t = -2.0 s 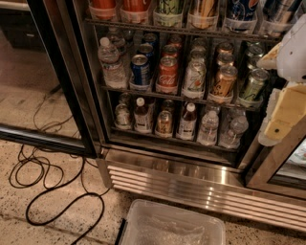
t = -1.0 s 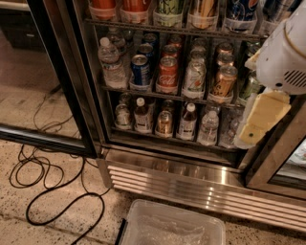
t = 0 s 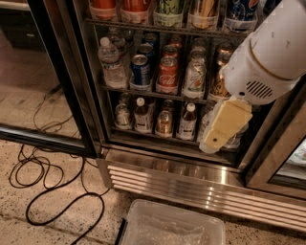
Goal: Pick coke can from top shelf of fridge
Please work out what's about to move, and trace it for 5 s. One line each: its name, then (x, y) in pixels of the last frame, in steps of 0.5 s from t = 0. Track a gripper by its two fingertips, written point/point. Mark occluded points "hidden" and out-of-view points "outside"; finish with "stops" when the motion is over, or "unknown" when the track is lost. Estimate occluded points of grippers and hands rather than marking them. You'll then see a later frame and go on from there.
robot gripper: (206, 150)/(221, 72) (185, 151)/(208, 80) (165, 151)/(195, 88) (150, 151)/(186, 94) (148, 150)/(185, 95) (130, 136)/(170, 85) (119, 121)/(162, 75) (119, 117)/(163, 70) (113, 111)/(161, 66) (119, 89)/(170, 49) (121, 82)/(174, 43)

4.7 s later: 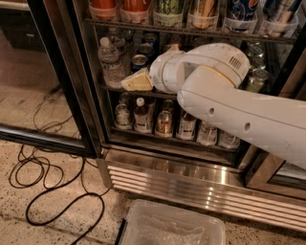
robot gripper: (122, 84)/(175, 45) (120, 81)/(173, 42) (104, 80)/(156, 42) (88, 80)/(139, 43) (91, 67)/(144, 30) (91, 55)/(149, 18) (85, 58)/(144, 26) (81, 62)/(139, 29) (80, 60)/(138, 25) (76, 58)/(136, 25) (78, 51)/(140, 20)

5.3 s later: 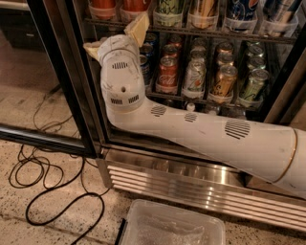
robot gripper: (84, 45)/(145, 13) (84, 43)/(145, 11) (85, 34)/(147, 7) (85, 26)/(149, 3) (87, 18)/(151, 0) (99, 5)/(145, 0) (105, 0)/(145, 0) (108, 0)/(150, 0) (111, 0)/(153, 0) (112, 0)/(151, 0) (111, 0)/(148, 0)

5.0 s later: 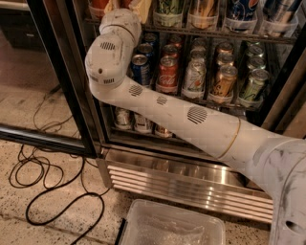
robot gripper: (111, 0)/(148, 0) (111, 0)/(145, 0) (112, 0)/(144, 0) (112, 0)/(144, 0) (113, 0)/(145, 0) (115, 0)/(147, 0) (118, 0)/(149, 0) (121, 0)/(152, 0) stops

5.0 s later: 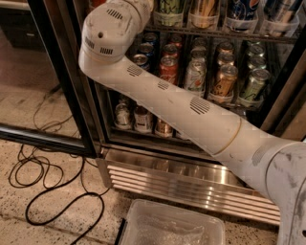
red coke can: hidden hidden hidden (144, 5) (144, 5) (147, 8) (143, 14) (148, 19) hidden hidden hidden
robot gripper: (123, 0)/(154, 0) (124, 0)/(155, 0) (126, 0)/(158, 0) (128, 0)/(161, 0) (129, 0)/(162, 0) (132, 0)/(166, 0) (128, 0)/(164, 0) (134, 0)/(170, 5) (141, 10)/(176, 18) (147, 20)/(182, 31) (151, 23)/(186, 35)

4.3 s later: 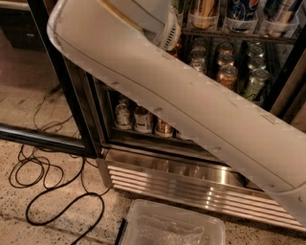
robot gripper: (146, 19)/(181, 30) (149, 22)/(184, 34) (153, 25)/(188, 38) (154, 30)/(189, 44) (149, 41)/(185, 56) (144, 51)/(181, 67) (140, 60)/(178, 79) (137, 66)/(175, 87) (137, 67)/(176, 88) (137, 70)/(176, 89) (137, 70)/(176, 90)

